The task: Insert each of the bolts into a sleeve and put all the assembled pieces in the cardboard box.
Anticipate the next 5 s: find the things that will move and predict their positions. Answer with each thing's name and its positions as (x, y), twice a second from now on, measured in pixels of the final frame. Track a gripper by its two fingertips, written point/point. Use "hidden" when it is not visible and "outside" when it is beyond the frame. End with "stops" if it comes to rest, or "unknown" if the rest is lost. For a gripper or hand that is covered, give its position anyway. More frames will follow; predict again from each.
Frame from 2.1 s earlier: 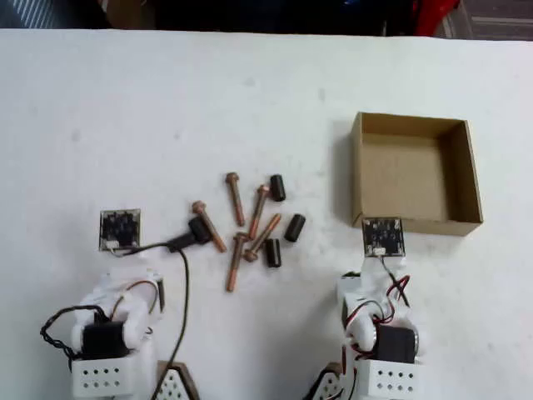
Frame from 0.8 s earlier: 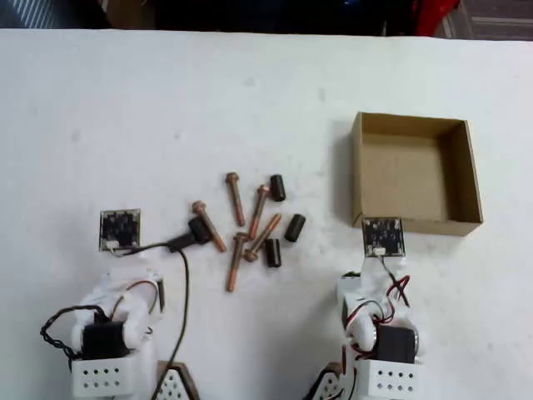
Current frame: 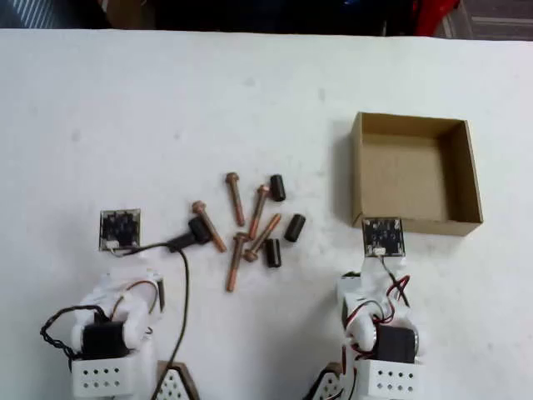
right gripper: (359, 273)/(366, 273) (359, 273)/(366, 273) (356, 259)/(365, 258) (364, 257)/(383, 250) (380, 254)/(411, 238) (369, 225)/(401, 209) (321, 197)/(350, 185) (286, 191)/(314, 182) (275, 192)/(300, 184) (273, 191)/(297, 185) (273, 192)/(295, 187)

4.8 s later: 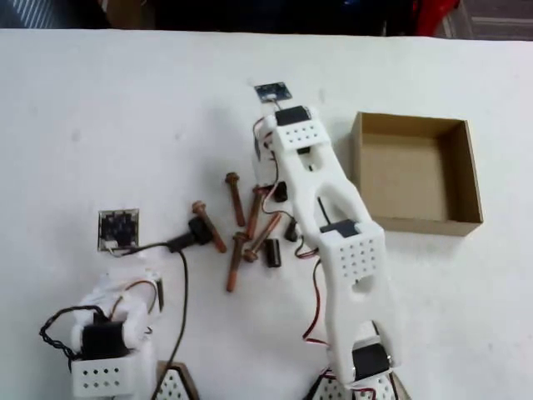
black sleeve: (281, 190) (284, 193) (288, 197) hidden hidden hidden (341, 228) (330, 230) (327, 233) (325, 239) (325, 241)
left gripper: (129, 272)/(136, 272) (129, 272)/(136, 272) (129, 272)/(136, 272) (122, 271)/(129, 272) (122, 271)/(128, 273) (122, 270)/(128, 272) (123, 267)/(130, 269) (124, 261)/(131, 263) (145, 227)/(153, 230) (199, 209)/(212, 212) (217, 192)/(238, 195)
right gripper: (272, 191)/(295, 186) (274, 195)/(295, 190) (277, 198)/(295, 193) (299, 166)/(316, 159) (336, 193)/(354, 185) (337, 209)/(355, 202) (332, 222)/(350, 216) (321, 225)/(338, 219) (317, 228)/(335, 222) (315, 236)/(333, 229) (315, 238)/(333, 231)

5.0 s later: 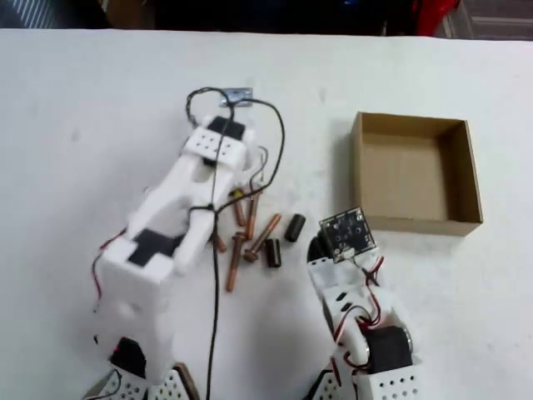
black sleeve: (325, 241) (325, 241) (325, 242) (325, 242) (325, 242) (321, 244) (312, 248) (302, 252) (284, 237) (266, 222) (253, 215)
copper-coloured bolt: (236, 199) (236, 199) (236, 199) (236, 199) (235, 199) (234, 199) hidden hidden hidden hidden (174, 181)
left gripper: (217, 192)/(238, 195) (224, 183)/(244, 185) (228, 184)/(248, 185) (226, 189)/(246, 189) (227, 191)/(243, 190) (227, 189)/(240, 189) (225, 184)/(237, 186) (222, 178)/(234, 182) (205, 174)/(217, 178) (187, 170)/(200, 173) (169, 169)/(183, 171)
right gripper: (315, 238)/(333, 231) (315, 239)/(333, 232) (315, 239)/(333, 233) (315, 239)/(333, 233) (315, 240)/(333, 233) (311, 242)/(329, 234) (302, 245)/(320, 236) (293, 248)/(310, 238) (275, 233)/(292, 224) (256, 219)/(273, 209) (242, 213)/(260, 202)

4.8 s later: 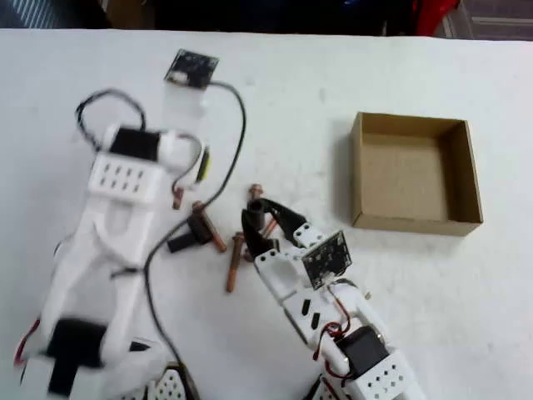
black sleeve: (256, 213) (248, 218) (244, 221) stops
copper-coloured bolt: (181, 183) (164, 178) (173, 176) (223, 177) (233, 186) (227, 182) (223, 182) (231, 196) (239, 210) (246, 222) (246, 222)
left gripper: (177, 168)/(190, 170) (157, 171)/(173, 173) (165, 173)/(183, 174) (214, 172)/(236, 175) (225, 181)/(247, 184) (218, 178)/(239, 180) (214, 176)/(236, 179) (221, 182)/(249, 188) (228, 187)/(262, 198) (227, 186)/(266, 198) (194, 155)/(236, 162)
right gripper: (245, 211)/(262, 200) (238, 216)/(256, 205) (234, 219)/(252, 208) stops

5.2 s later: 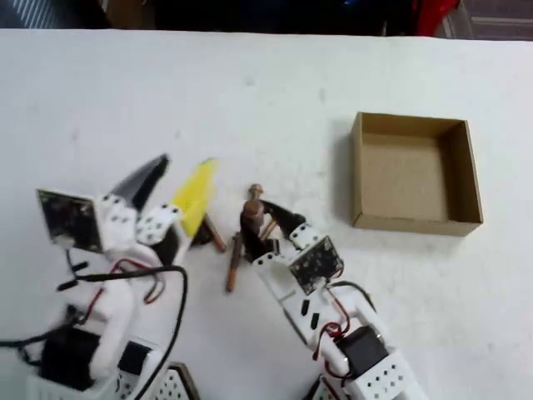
black sleeve: (253, 219) (295, 215) (335, 206) (361, 186) hidden (384, 155) (379, 156) (373, 156) (370, 156) hidden (365, 157)
copper-coloured bolt: (253, 217) (295, 212) (335, 203) (365, 183) (389, 178) (390, 169) (379, 165) (373, 166) (370, 165) hidden (364, 165)
left gripper: (167, 156)/(213, 159) (132, 186)/(154, 188) (114, 212)/(119, 213) (132, 226)/(138, 226) (139, 231)/(145, 232) (143, 235)/(150, 236) stops
right gripper: (242, 215)/(262, 202) (283, 209)/(305, 199) (323, 199)/(346, 193) (353, 178)/(374, 172) (381, 166)/(399, 164) (383, 158)/(401, 157) (372, 156)/(395, 153) (371, 149)/(399, 144) (370, 145)/(402, 136) (344, 179)/(378, 169) (310, 218)/(341, 215)

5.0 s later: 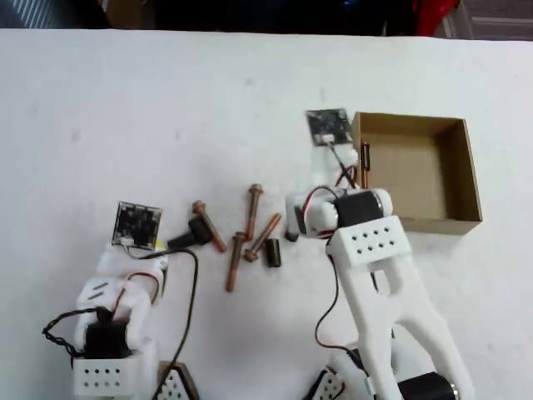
black sleeve: (295, 227) hidden (295, 227) (297, 229) (301, 231) (302, 232) (304, 231) (305, 220) hidden hidden hidden
right gripper: (310, 218)/(341, 215) (296, 228)/(326, 230) (287, 228)/(315, 234) (285, 223)/(313, 231) (286, 223)/(314, 232) (288, 226)/(314, 235) (292, 228)/(315, 237) (295, 220)/(315, 223) (305, 211)/(324, 207) (312, 209)/(330, 202) (309, 210)/(328, 204)

